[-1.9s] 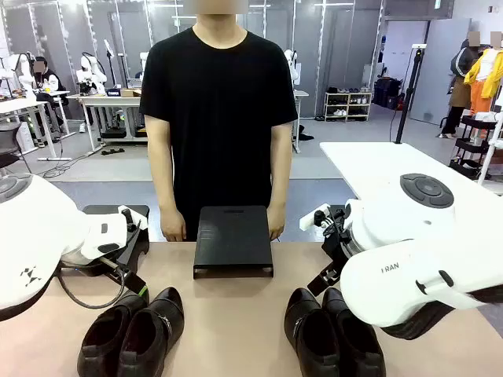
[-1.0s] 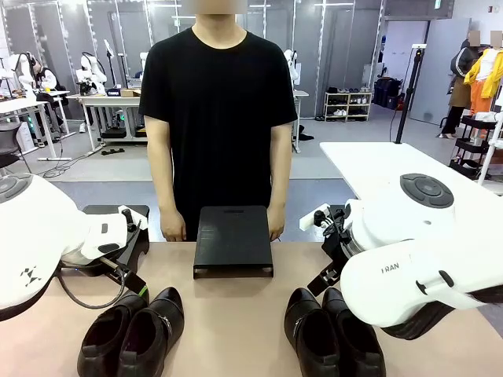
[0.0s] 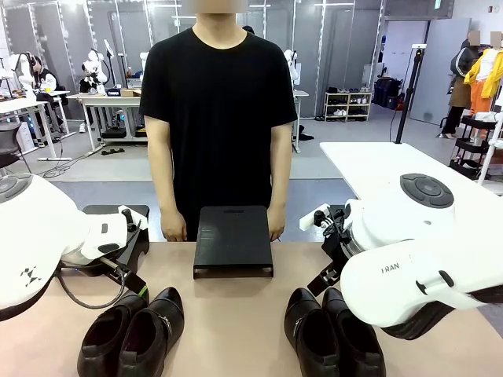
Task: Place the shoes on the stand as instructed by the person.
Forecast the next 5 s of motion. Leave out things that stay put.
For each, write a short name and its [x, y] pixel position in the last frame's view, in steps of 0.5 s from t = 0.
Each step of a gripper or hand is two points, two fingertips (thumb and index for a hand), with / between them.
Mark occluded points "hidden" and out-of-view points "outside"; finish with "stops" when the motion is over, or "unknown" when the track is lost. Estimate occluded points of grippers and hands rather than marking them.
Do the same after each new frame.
hand on the left: [186, 237]/[180, 242] [185, 237]/[180, 242] [185, 237]/[179, 242] [185, 237]/[180, 242] [186, 238]/[180, 242] [187, 238]/[181, 242] [188, 237]/[183, 242] [195, 235]/[190, 241] [202, 234]/[197, 240] [206, 234]/[200, 240] [207, 235]/[201, 242]
hand on the right: [269, 235]/[273, 240] [268, 235]/[272, 240] [268, 235]/[272, 240] [268, 235]/[272, 240] [268, 235]/[272, 240] [269, 236]/[273, 240] [270, 236]/[273, 240] [273, 235]/[275, 240] [279, 231]/[280, 238] [294, 212]/[296, 219] [308, 192]/[311, 199]
robot's left gripper: [142, 291]/[117, 273] [141, 288]/[116, 271] [121, 267]/[98, 254] [74, 250]/[63, 248] [18, 246]/[29, 255] outside outside outside stops
robot's right gripper: [339, 271]/[313, 291] [341, 269]/[314, 288] [366, 244]/[340, 261] [399, 245]/[377, 253] [435, 265]/[431, 252] [464, 268]/[476, 245] outside outside stops

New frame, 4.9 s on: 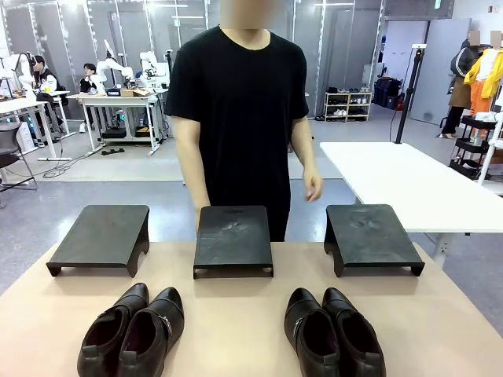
hand on the left: [209, 234]/[203, 241] [198, 237]/[192, 244] [186, 240]/[181, 247] [187, 240]/[182, 248] [199, 237]/[193, 245] [206, 235]/[199, 243] [208, 235]/[202, 242] [210, 235]/[204, 242] [212, 234]/[206, 241] stops
hand on the right: [307, 194]/[310, 200] [309, 182]/[317, 193] [311, 170]/[325, 185] [313, 166]/[330, 183] [319, 167]/[335, 184] [321, 165]/[336, 183] [320, 163]/[333, 180] [318, 160]/[331, 176] stops
robot's right gripper: outside outside outside outside outside outside [462, 303]/[449, 284] [403, 301]/[373, 290] [366, 304]/[326, 295] [363, 326]/[322, 316] [358, 331]/[317, 323]

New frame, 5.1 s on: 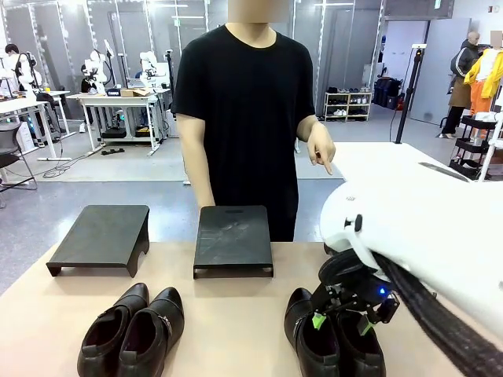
pair of black leather shoes: [335, 336] [335, 336] [335, 337] [337, 338] [347, 339] [361, 332] [368, 314] [376, 285] [378, 216] [381, 211] [385, 205]
hand on the left: [215, 233]/[208, 240] [214, 233]/[208, 240] [213, 233]/[207, 240] [211, 233]/[204, 240] [209, 233]/[202, 240] stops
hand on the right: [319, 159]/[331, 174] [318, 158]/[330, 174] [316, 158]/[329, 174] [314, 157]/[327, 173] [311, 156]/[325, 172] [308, 156]/[322, 172] [307, 154]/[320, 170] stops
robot's right gripper: [358, 333]/[317, 326] [338, 347]/[331, 346] [335, 349]/[333, 349] [339, 349]/[335, 349] [352, 345]/[348, 345] [365, 345]/[361, 345] [365, 350]/[361, 350] [382, 290]/[378, 290] [383, 215]/[379, 215] [383, 196]/[379, 196] [391, 198]/[388, 198]

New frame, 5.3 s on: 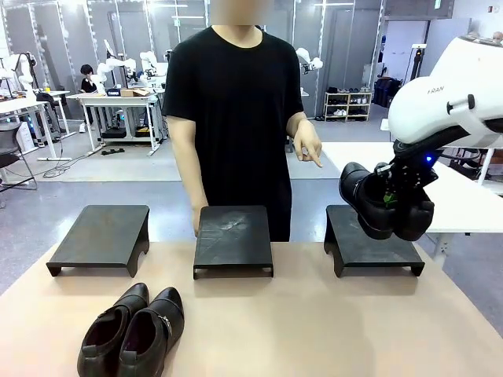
pair of black leather shoes: [387, 202] [382, 205] [374, 210] [370, 216] [370, 221] stops
hand on the left: [207, 233]/[200, 240] [207, 233]/[200, 239] [207, 233]/[200, 239] [208, 233]/[201, 239] [208, 233]/[202, 239] [209, 233]/[202, 239] [212, 231]/[205, 238] [216, 230]/[210, 236] [221, 227]/[215, 234] [228, 223]/[222, 230] [230, 222]/[224, 229]
hand on the right: [304, 154]/[321, 167] [304, 154]/[321, 168] [305, 154]/[321, 168] [303, 162]/[319, 175] [302, 196]/[310, 208] [299, 212]/[303, 219] [300, 217]/[303, 221] [303, 222]/[307, 226] [307, 225]/[311, 228] [311, 224]/[314, 227] [311, 223]/[314, 227]
robot's right gripper: [391, 202]/[388, 202] [388, 209]/[385, 208] [377, 209]/[374, 209] [374, 217]/[371, 217] [373, 222]/[370, 222] [379, 224]/[366, 224] [384, 219]/[363, 219] [392, 217]/[360, 217] [393, 217]/[360, 216] [393, 217]/[360, 216] [393, 213]/[360, 212]

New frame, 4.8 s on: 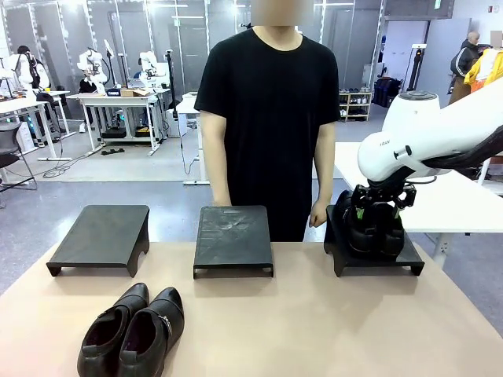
hand on the left: [231, 221]/[226, 229] [223, 224]/[217, 231] [209, 228]/[204, 235] [195, 231]/[192, 236] [192, 229]/[190, 236] [200, 220]/[198, 229] [209, 184]/[202, 193] [223, 169]/[219, 187] [218, 177]/[215, 199] [218, 176]/[215, 197] [230, 167]/[229, 188]
hand on the right: [311, 223]/[314, 227] [307, 224]/[309, 228] [292, 226]/[295, 230] [272, 228]/[276, 232] [268, 229]/[272, 233] [282, 232]/[285, 237] [295, 232]/[299, 237] [292, 231]/[297, 234] [283, 230]/[288, 233] [279, 231]/[284, 234] [284, 230]/[288, 234]
robot's left gripper: outside outside outside outside outside outside outside outside outside [60, 263]/[30, 277] [98, 280]/[60, 285]
robot's right gripper: [393, 217]/[360, 216] [407, 204]/[373, 200] [480, 224]/[449, 210] outside outside outside stops

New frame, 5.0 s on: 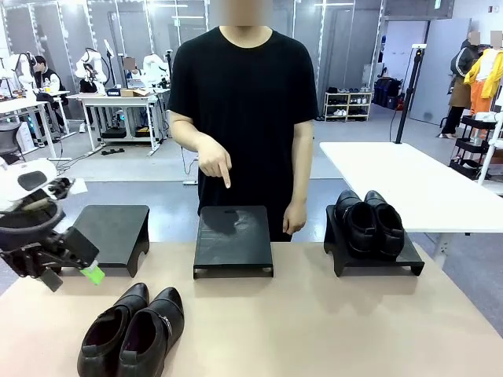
pair of black leather shoes: [131, 334] [131, 334] [131, 334] [131, 334] [131, 334] [131, 334] [132, 334] [132, 334] [130, 331] [127, 320] [124, 314]
hand on the left: [230, 167]/[229, 188] [233, 170]/[227, 190] [233, 170]/[226, 189] [233, 169]/[225, 188] [229, 168]/[222, 188] [224, 169]/[217, 188] stops
hand on the right: [284, 230]/[288, 234] [292, 229]/[296, 233] [299, 229]/[303, 233] [300, 230]/[304, 234] [290, 231]/[294, 235] [280, 231]/[284, 235] stops
robot's left gripper: [98, 280]/[60, 285] [103, 284]/[66, 288] [106, 286]/[69, 290] [134, 303]/[91, 309] [145, 312]/[102, 317] [150, 326]/[107, 331] [144, 339]/[117, 341] [132, 345]/[127, 346] [130, 344]/[126, 345] [127, 332]/[123, 332] [124, 317]/[119, 317]

